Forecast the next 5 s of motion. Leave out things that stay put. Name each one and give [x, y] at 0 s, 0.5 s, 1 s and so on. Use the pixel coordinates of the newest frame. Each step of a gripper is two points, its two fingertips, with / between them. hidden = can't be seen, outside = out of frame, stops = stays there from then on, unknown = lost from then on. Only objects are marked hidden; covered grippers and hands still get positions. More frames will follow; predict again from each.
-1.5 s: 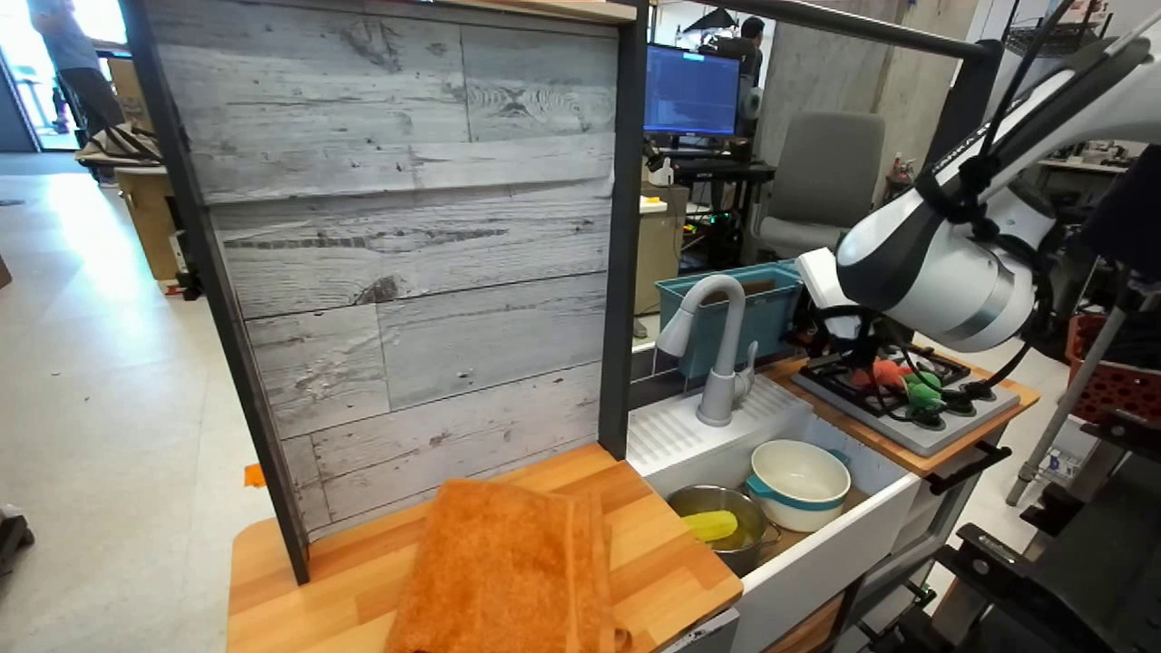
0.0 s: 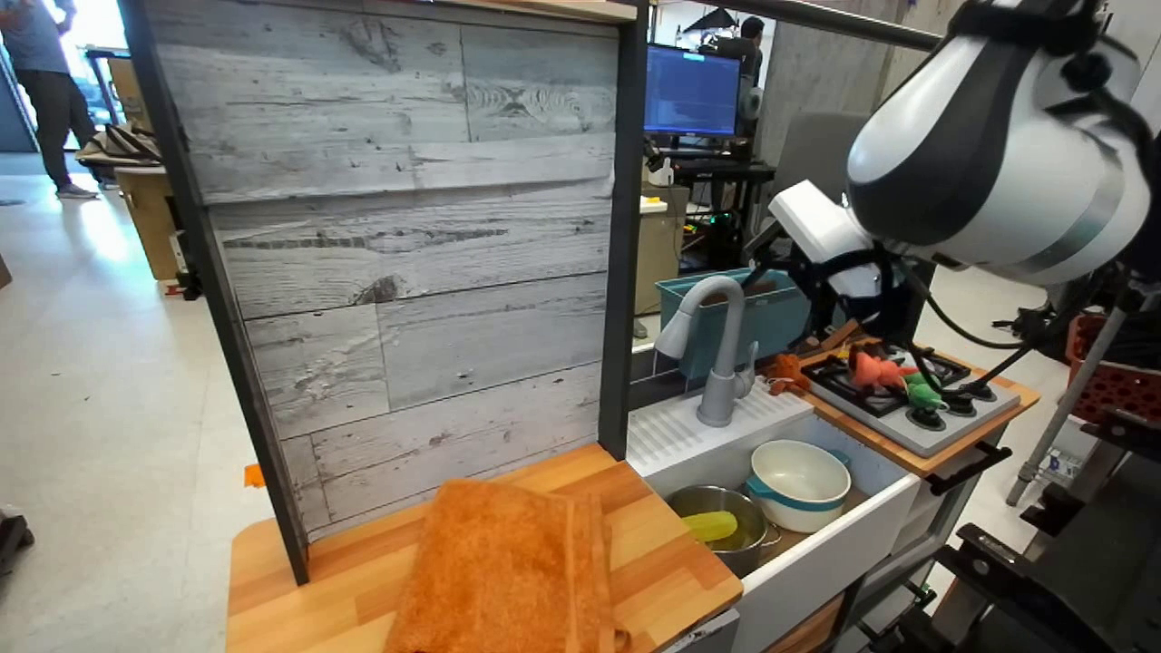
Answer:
gripper: [822, 357]/[781, 298] [809, 323]/[753, 251] [790, 356]/[719, 284] [756, 337]/[677, 268] [851, 391]/[724, 320] [921, 369]/[770, 284] [906, 359]/[759, 304] [892, 343]/[779, 349] [864, 348]/[767, 363] [775, 360]/[674, 389] [665, 458]/[576, 493]

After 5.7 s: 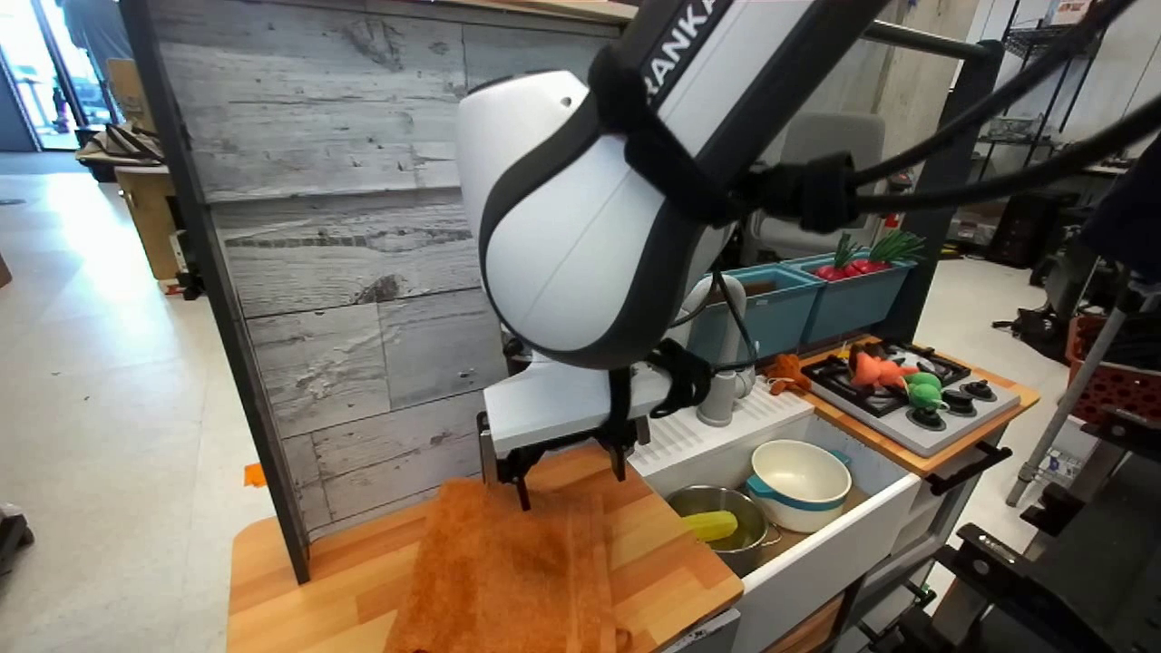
orange folded towel: [508, 586] [508, 586] [508, 586] hidden hidden hidden [553, 564] hidden [539, 582] [586, 586] hidden
gripper: [636, 471]/[551, 489] [591, 537]/[501, 550] [591, 550]/[501, 566] [536, 596]/[438, 620] [512, 599]/[414, 614] [661, 517]/[586, 509] [572, 552]/[488, 549] [470, 635]/[365, 639] [631, 573]/[546, 566] [672, 581]/[584, 577] [564, 623]/[466, 625]

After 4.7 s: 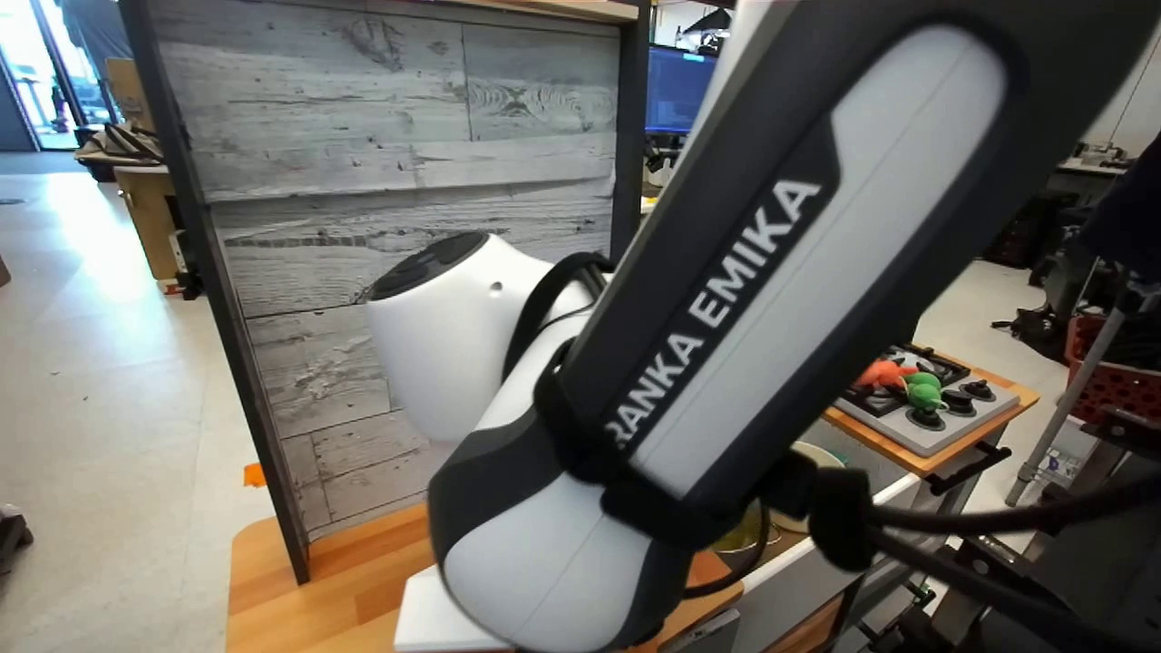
orange folded towel: [557, 606] hidden [646, 553] hidden hidden hidden hidden hidden hidden [542, 551] [541, 548]
gripper: [634, 598]/[543, 596] [572, 617]/[476, 617] [721, 544]/[643, 529] [658, 556]/[575, 551] outside [608, 551]/[527, 549] [634, 534]/[557, 531] outside [563, 595]/[472, 608] [628, 498]/[553, 501] [537, 387]/[440, 403]

